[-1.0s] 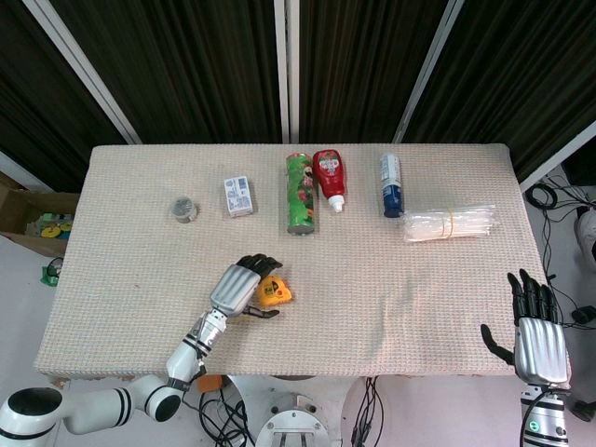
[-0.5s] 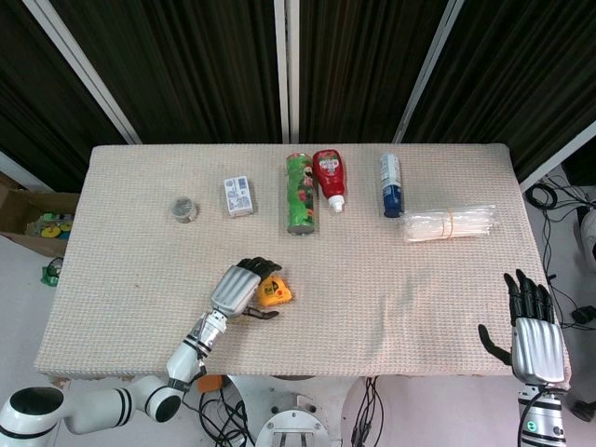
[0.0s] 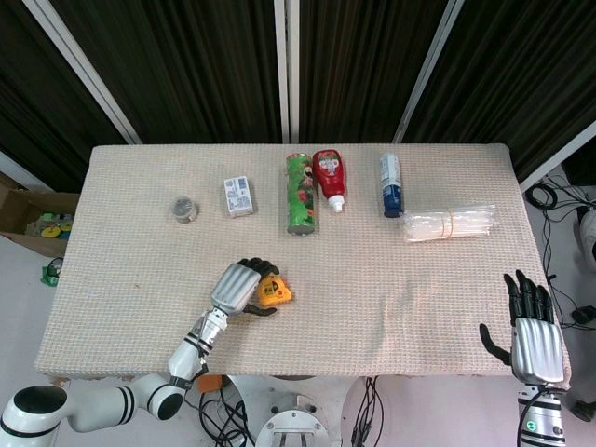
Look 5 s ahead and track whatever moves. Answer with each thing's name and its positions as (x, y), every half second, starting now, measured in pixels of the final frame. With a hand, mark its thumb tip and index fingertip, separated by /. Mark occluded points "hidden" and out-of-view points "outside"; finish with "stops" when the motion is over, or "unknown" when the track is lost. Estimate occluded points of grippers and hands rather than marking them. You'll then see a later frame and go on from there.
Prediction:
yellow tape measure: (274, 291) (270, 291) (279, 282) (299, 267) (314, 257) (318, 258) (319, 260) (318, 260) (318, 260) (316, 260) (301, 258)
left robot hand: (277, 309)/(279, 273) (270, 305)/(277, 275) (280, 298)/(286, 266) (301, 284)/(304, 249) (319, 275)/(317, 237) (323, 276)/(321, 238) (324, 277)/(322, 240) (323, 277)/(320, 240) (323, 277)/(321, 240) (322, 277)/(319, 240) (305, 277)/(304, 239)
right robot hand: (481, 324)/(506, 275) (481, 325)/(505, 276) (462, 317)/(483, 267) (413, 295)/(429, 244) (358, 279)/(361, 234) (338, 275)/(339, 239) (336, 272)/(337, 242) (336, 269)/(336, 246) (338, 267)/(337, 254) (341, 265)/(339, 260) (370, 256)/(368, 250)

